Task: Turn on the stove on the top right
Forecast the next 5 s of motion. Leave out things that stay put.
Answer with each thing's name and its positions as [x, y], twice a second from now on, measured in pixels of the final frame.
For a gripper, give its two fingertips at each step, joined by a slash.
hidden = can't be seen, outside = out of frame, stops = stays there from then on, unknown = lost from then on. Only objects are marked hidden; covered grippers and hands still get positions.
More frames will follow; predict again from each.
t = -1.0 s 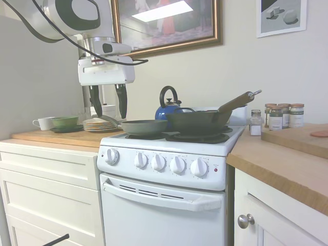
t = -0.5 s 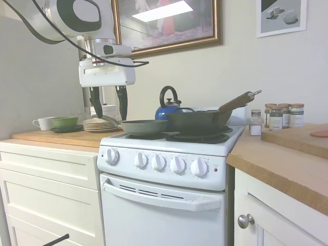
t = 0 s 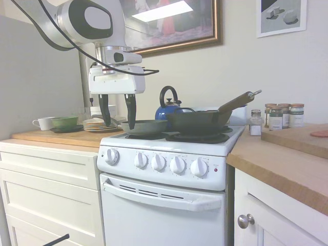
gripper: [129, 125]/[110, 123] [143, 140]/[123, 136] [149, 143]/[128, 139] [148, 145]/[132, 142] [149, 146]/[142, 145] [153, 146]/[153, 146] [162, 154]/[162, 154] [168, 155]/[168, 155] [172, 156]/[172, 156] [175, 158]/[175, 158] [178, 160]/[178, 160]

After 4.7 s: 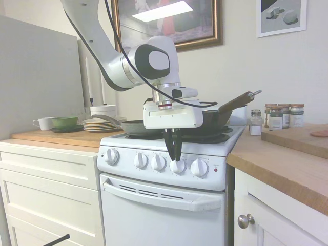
gripper: [176, 158]/[176, 158] [179, 160]/[179, 160] [178, 159]/[178, 159] [171, 159]/[171, 159] [169, 166]/[169, 166] [170, 169]/[170, 169] [172, 170]/[172, 170] [166, 168]/[166, 168] [152, 163]/[152, 163] [147, 157]/[144, 157] [151, 155]/[140, 153]

